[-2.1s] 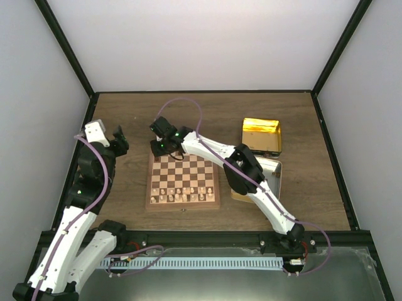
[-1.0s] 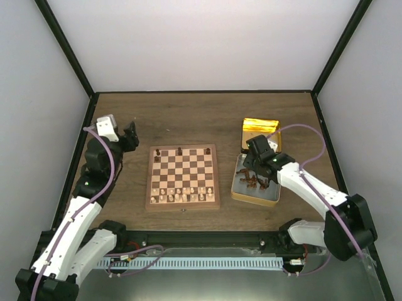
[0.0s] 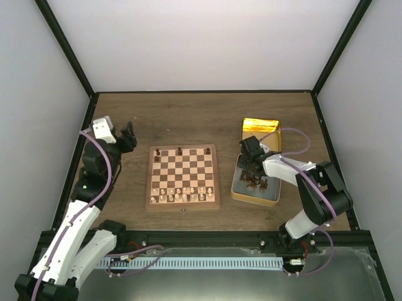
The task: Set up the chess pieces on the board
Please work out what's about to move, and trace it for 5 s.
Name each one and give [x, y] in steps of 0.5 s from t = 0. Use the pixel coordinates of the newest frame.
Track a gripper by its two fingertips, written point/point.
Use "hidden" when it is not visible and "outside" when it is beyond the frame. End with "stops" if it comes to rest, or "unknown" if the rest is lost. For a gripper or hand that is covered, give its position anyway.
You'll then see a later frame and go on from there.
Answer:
dark chess pawn: [243, 173] [244, 170] [239, 165] [220, 161] [197, 153] [189, 147] [186, 145] [186, 145] [185, 145] [185, 145] hidden
robot's left gripper: [114, 126]/[131, 123] [133, 126]/[148, 126] [167, 133]/[177, 136] [196, 148]/[205, 153] [181, 152]/[191, 155] [175, 153]/[185, 154] [181, 150]/[190, 151] [184, 147]/[189, 147] [185, 148]/[189, 148] [184, 150]/[185, 150] [167, 144]/[169, 144]
robot's right gripper: [246, 163]/[249, 165] [248, 158]/[251, 160] [243, 151]/[245, 153] [220, 151]/[222, 153] [196, 143]/[198, 144] [189, 137]/[190, 139] [186, 136]/[187, 138] [184, 136]/[185, 139] [185, 136]/[186, 138] [185, 135]/[187, 138] [199, 129]/[201, 131]

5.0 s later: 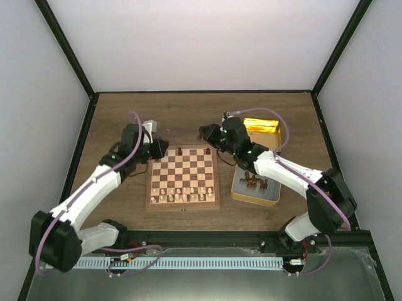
tall dark chess piece: [200, 136] hidden hidden hidden hidden hidden hidden [195, 138] [187, 135] [185, 136] [183, 136]
robot's left gripper: [166, 145]/[168, 144] [160, 167]/[162, 167] [161, 157]/[163, 157] [162, 161]/[164, 162] [161, 161]/[165, 161] [161, 160]/[165, 161] [162, 149]/[168, 149] [176, 139]/[184, 138] [180, 137]/[185, 137] [186, 139]/[188, 138] [186, 137]/[187, 138]
robot's right gripper: [200, 129]/[202, 131] [212, 137]/[215, 139] [212, 138]/[215, 139] [212, 138]/[215, 139] [213, 137]/[215, 139] [213, 138]/[215, 140] [210, 138]/[213, 139] [197, 133]/[199, 133] [186, 128]/[188, 128] [183, 130]/[185, 130] [178, 124]/[185, 126]

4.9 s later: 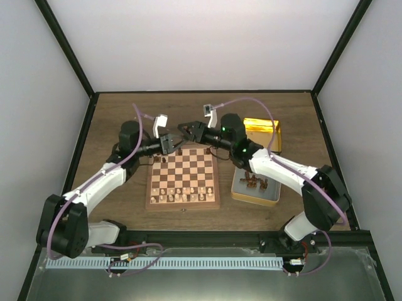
tall dark chess piece: [183, 136] [181, 137] [180, 142] [181, 137] hidden hidden hidden hidden [185, 150] stops
robot's left gripper: [187, 138]/[188, 139] [181, 142]/[182, 144] [179, 147]/[181, 149] [171, 139]/[180, 148] [138, 131]/[154, 134] [131, 132]/[148, 133] [131, 132]/[149, 133] [131, 132]/[149, 133] [132, 132]/[149, 133] [137, 130]/[153, 131] [138, 128]/[155, 130]
robot's right gripper: [179, 127]/[184, 129] [182, 131]/[190, 128] [179, 139]/[183, 137] [181, 136]/[182, 135] [183, 138]/[186, 137] [184, 143]/[187, 142] [184, 147]/[186, 146] [183, 149]/[189, 146] [196, 131]/[205, 130] [241, 161]/[253, 165] [240, 172]/[251, 176]

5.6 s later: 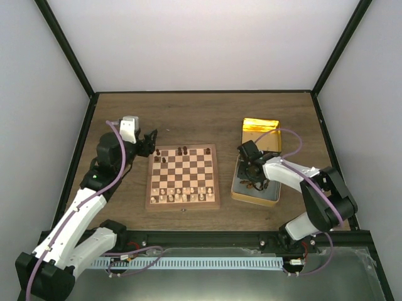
robot's left gripper: [141, 128]/[157, 130] [149, 130]/[163, 132] [167, 132]/[177, 133] [172, 141]/[179, 140] [156, 144]/[165, 140] [156, 146]/[165, 142] [155, 146]/[164, 142] [146, 145]/[156, 139] stops
robot's right gripper: [245, 174]/[249, 175] [243, 158]/[246, 159] [222, 146]/[224, 146] [187, 140]/[189, 140] [178, 157]/[181, 156] [182, 166]/[185, 164] [183, 166]/[188, 163] [175, 162]/[184, 158] [179, 166]/[185, 163] [186, 162]/[189, 161] [196, 148]/[200, 148]

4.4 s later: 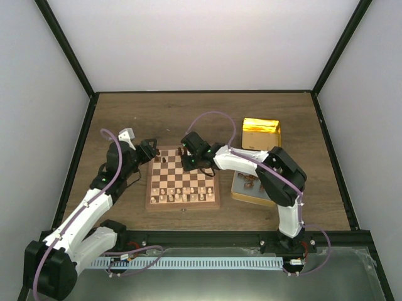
small dark chess piece: [241, 175] [241, 175] [241, 175] [241, 175] [241, 175] [241, 175] hidden hidden hidden hidden [243, 166]
robot's left gripper: [145, 145]/[156, 140] [145, 145]/[155, 140] [145, 145]/[156, 140] [146, 145]/[156, 140] [146, 146]/[157, 140] [149, 138]/[160, 135] [149, 137]/[160, 134] [148, 137]/[159, 134] [148, 137]/[159, 134] [149, 136]/[160, 134] [166, 140]/[175, 139]
robot's right gripper: [184, 163]/[187, 162] [196, 150]/[200, 150] [196, 149]/[200, 149] [197, 149]/[202, 149] [193, 143]/[201, 143] [232, 146]/[240, 148] [242, 173]/[251, 174] [243, 173]/[250, 173] [244, 170]/[249, 170] [247, 161]/[250, 162] [248, 151]/[250, 153]

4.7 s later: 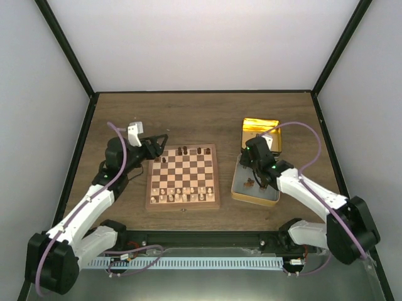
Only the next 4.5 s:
small dark chess piece: [244, 166] [243, 167] [244, 166] [247, 163] [249, 163] [251, 162] [238, 154] [220, 147] [210, 145] [207, 145]
robot's left gripper: [157, 137]/[167, 136] [184, 147]/[192, 148] [229, 157]/[234, 161] [241, 165]/[245, 168] [244, 169]/[245, 170] [244, 168]/[245, 169] [223, 153]/[228, 155] [207, 151]/[214, 152] [205, 149]/[210, 150] [207, 147]/[209, 147]
robot's right gripper: [248, 152]/[251, 153] [249, 157]/[251, 158] [250, 156]/[252, 158] [251, 154]/[253, 156] [254, 156]/[255, 158] [255, 155]/[256, 156] [241, 146]/[243, 146] [216, 139]/[217, 140] [208, 138]/[209, 138] [205, 139]/[206, 140]

